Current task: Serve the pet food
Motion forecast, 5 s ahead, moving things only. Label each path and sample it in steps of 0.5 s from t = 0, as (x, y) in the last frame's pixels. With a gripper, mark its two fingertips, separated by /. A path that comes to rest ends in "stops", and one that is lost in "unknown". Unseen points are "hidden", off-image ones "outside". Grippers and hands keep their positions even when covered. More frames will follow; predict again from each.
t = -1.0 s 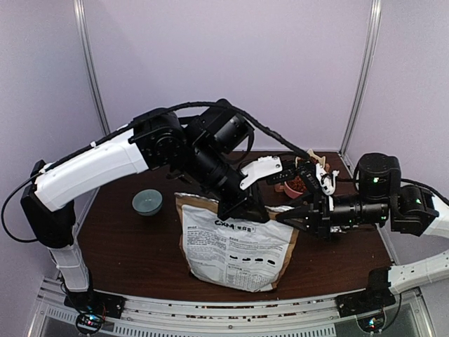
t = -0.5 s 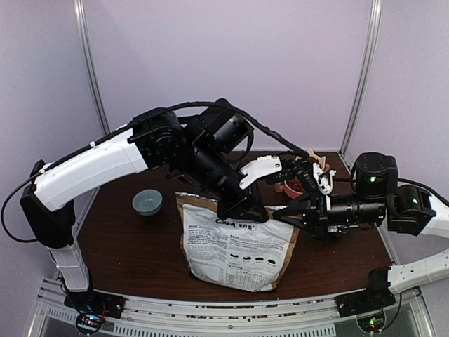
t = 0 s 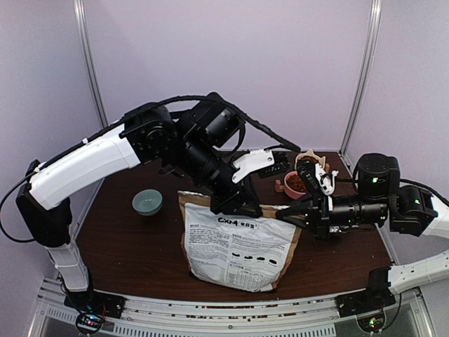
robot's left gripper: (258, 208)/(259, 216) (257, 213)/(257, 213) (253, 213)/(253, 213) (247, 208)/(247, 212) (239, 206)/(240, 209) (230, 201)/(230, 205) (218, 195)/(219, 199) (210, 194)/(211, 195) (205, 192)/(205, 192) (186, 171)/(191, 192) (191, 155)/(199, 183)
robot's right gripper: (277, 214)/(277, 214) (277, 214)/(277, 214) (279, 213)/(279, 213) (281, 213)/(281, 213) (281, 213)/(281, 213) (282, 213)/(282, 213) (282, 212)/(282, 212) (282, 212)/(282, 212) (283, 212)/(283, 212) (283, 216)/(286, 207) (291, 206)/(298, 180)

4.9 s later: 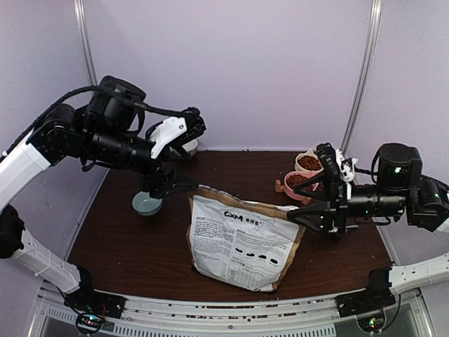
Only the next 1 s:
robot's left gripper: (189, 160)/(196, 187) (165, 134)/(182, 141) (82, 179)/(104, 171)
robot's right gripper: (288, 214)/(294, 189) (296, 160)/(318, 158) (344, 179)/(365, 187)

